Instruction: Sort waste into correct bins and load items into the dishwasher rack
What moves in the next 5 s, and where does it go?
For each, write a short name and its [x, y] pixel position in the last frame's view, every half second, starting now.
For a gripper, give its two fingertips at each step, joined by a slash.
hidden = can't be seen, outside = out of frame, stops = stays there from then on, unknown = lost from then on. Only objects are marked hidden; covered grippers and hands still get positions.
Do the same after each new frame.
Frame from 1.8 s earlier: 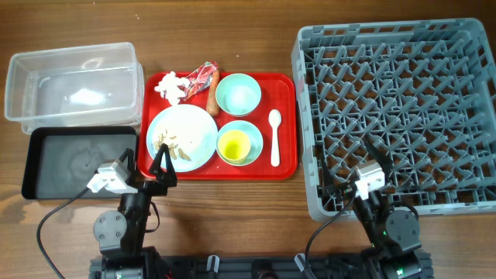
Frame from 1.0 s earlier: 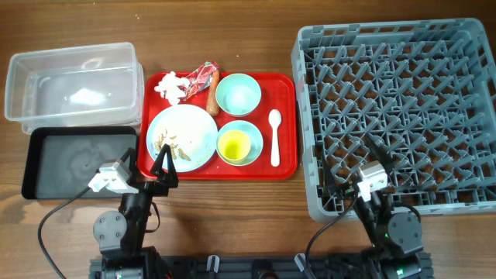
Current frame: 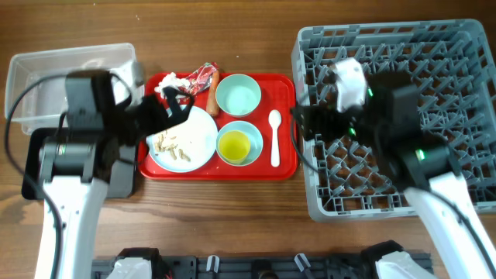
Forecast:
yellow cup: [234, 145] [234, 145] [239, 118] [244, 92] [249, 84] [253, 87] [251, 86] [276, 112] [319, 155] [336, 172] [336, 172]
robot's left gripper: [160, 113]/[193, 99] [214, 138]/[235, 135] [225, 126]/[225, 126] [232, 86]/[232, 86] [245, 92]/[245, 92] [246, 92]/[246, 92] [246, 90]/[247, 90] [229, 92]/[242, 75] [207, 87]/[224, 69] [139, 99]/[167, 72] [31, 160]/[60, 114]
robot's right gripper: [292, 109]/[328, 95] [313, 99]/[349, 105] [311, 102]/[346, 108] [260, 95]/[271, 69] [240, 107]/[245, 81] [253, 98]/[255, 75] [254, 103]/[255, 84] [295, 106]/[311, 102] [331, 159]/[361, 165] [284, 108]/[309, 103] [262, 146]/[270, 145]

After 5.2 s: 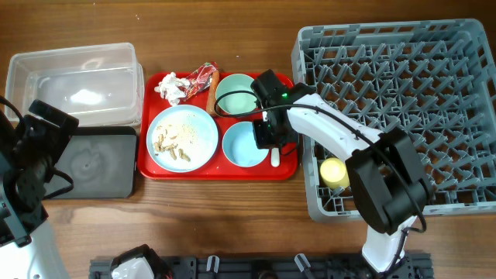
light blue bowl: [245, 144] [339, 97] [434, 66] [422, 62] [419, 51] [419, 51] [435, 57] hidden [436, 71] [411, 92] [406, 97]
robot's right gripper: [267, 144]/[267, 144] [372, 81]/[373, 82] [462, 85]/[463, 85] [383, 77]/[406, 75] [360, 68]/[386, 71] [428, 65]/[437, 80] [451, 77]/[451, 77] [472, 109]/[473, 110] [454, 73]/[455, 73] [370, 83]/[392, 71] [244, 85]/[266, 85]

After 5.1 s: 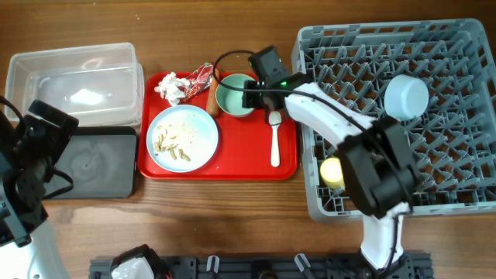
mint green bowl: [238, 95] [295, 82] [445, 51] [394, 58] [367, 64] [401, 54] [385, 69] [369, 85] [357, 98] stops
white plastic spoon: [275, 137] [275, 137] [275, 137] [275, 137] [275, 137] [275, 137] [275, 137] [275, 137] [275, 137] [275, 137] [262, 138]
robot's right gripper: [246, 96]/[263, 98] [301, 71]/[301, 72] [462, 53]/[462, 53] [407, 65]/[407, 65] [384, 65]/[384, 65] [415, 49]/[415, 49] [388, 60]/[392, 58] [355, 54]/[383, 44] [269, 118]/[287, 113] [272, 158]/[280, 158] [273, 157]/[274, 157]

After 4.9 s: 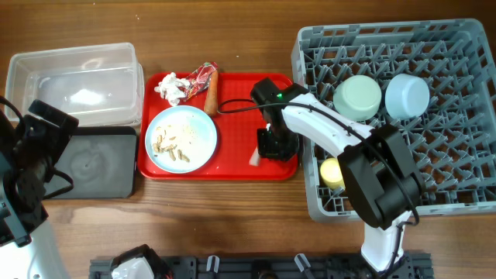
white plastic spoon: [265, 139] [251, 137] [252, 138] [259, 139] [264, 137] [268, 137] [254, 133] [241, 136] [240, 140] stops
light blue plate with food scraps: [181, 139] [181, 139] [181, 139] [181, 139] [182, 140] [184, 143] [184, 143] [187, 143] [194, 143] [200, 144] [200, 144]
robot's right gripper: [272, 158]/[274, 158] [250, 136]/[265, 136] [240, 130]/[256, 138] [263, 136]/[276, 140] [256, 145]/[289, 154] [260, 142]/[267, 143] [262, 136]/[263, 136] [256, 133]/[260, 132] [222, 124]/[237, 120] [233, 137]/[242, 135] [241, 127]/[251, 124]

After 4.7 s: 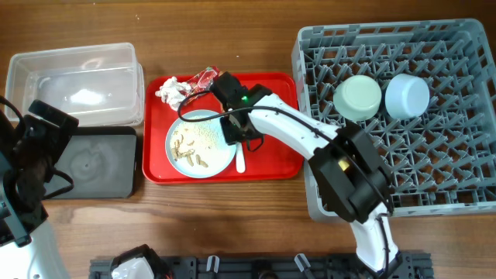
white plastic spoon: [239, 143] [239, 143] [238, 144] [237, 144] [239, 145] [252, 143] [281, 119] [314, 100] stops
light blue plate with food scraps: [201, 144] [200, 144] [199, 144] [194, 145] stops
robot's right gripper: [231, 136]/[245, 132] [243, 128]/[252, 125] [227, 138]/[238, 134] [243, 127]/[254, 125] [233, 141]/[242, 137] [248, 138]/[250, 138] [281, 95]/[283, 95] [306, 84]/[326, 81] [343, 105]/[393, 98] [351, 140]/[398, 135] [336, 146]/[372, 142]

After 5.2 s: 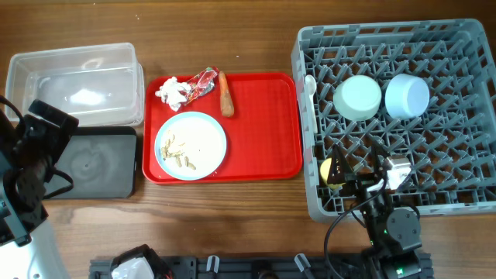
orange carrot: [226, 95] [226, 95] [226, 95] [226, 95] [178, 91] [106, 165] [105, 181] hidden [105, 181] hidden [105, 181]
crumpled white napkin: [173, 92] [173, 92] [173, 92] [173, 92] hidden [173, 92] [173, 92] hidden hidden [78, 88] [78, 88]
robot's left gripper: [30, 161]/[58, 115] [35, 160]/[63, 114] [175, 91]/[200, 79] [220, 103]/[228, 101] [173, 103]/[178, 100] [104, 183]/[113, 168] [147, 124]/[173, 104] [173, 105]/[184, 101] [130, 72]/[130, 72] [155, 73]/[186, 64] [187, 89]/[208, 92]

